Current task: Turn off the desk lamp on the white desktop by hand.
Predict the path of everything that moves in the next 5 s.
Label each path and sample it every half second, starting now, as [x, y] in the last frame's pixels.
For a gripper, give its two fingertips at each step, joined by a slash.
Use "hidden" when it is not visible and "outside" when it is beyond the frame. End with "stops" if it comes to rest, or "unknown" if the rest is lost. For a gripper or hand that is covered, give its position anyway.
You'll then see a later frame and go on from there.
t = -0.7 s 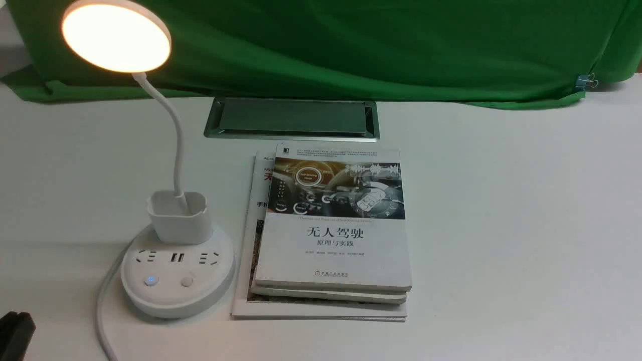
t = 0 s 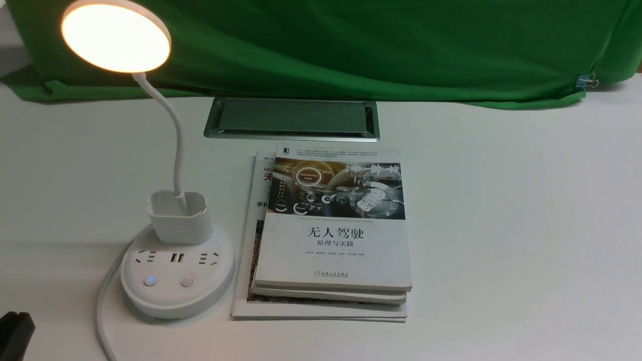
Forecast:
robot's left gripper: [12, 321]/[14, 321] outside outside outside [122, 297]/[124, 297] [179, 281]/[180, 281] [193, 279]/[193, 280] [198, 280]/[199, 280] [187, 246]/[188, 247] [198, 283]/[199, 283] [174, 225]/[175, 225]

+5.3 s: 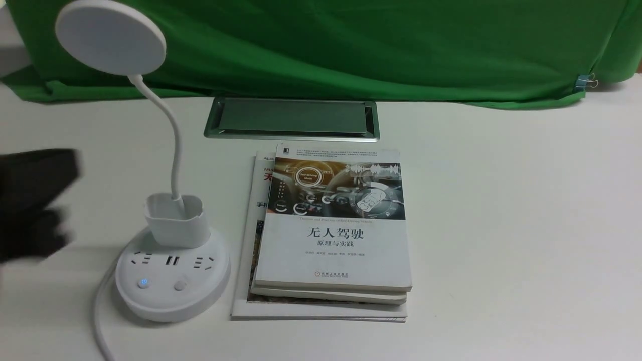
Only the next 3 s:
robot's left gripper: [71, 163]/[72, 163] outside outside outside outside stops

